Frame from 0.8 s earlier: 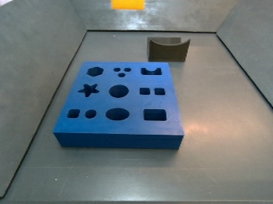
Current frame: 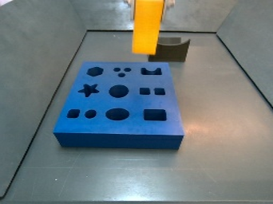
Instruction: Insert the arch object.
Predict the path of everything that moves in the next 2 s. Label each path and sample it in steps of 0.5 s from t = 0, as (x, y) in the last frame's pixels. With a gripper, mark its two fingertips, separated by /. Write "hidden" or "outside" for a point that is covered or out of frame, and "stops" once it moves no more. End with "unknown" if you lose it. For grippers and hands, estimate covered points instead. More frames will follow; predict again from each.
yellow arch block: (147, 25) (150, 42) (153, 55) (154, 63) (153, 68)
robot gripper: (133, 19)/(163, 22) (137, 38)/(164, 40) (141, 52)/(166, 54) (142, 62)/(166, 64) (141, 67)/(164, 68)

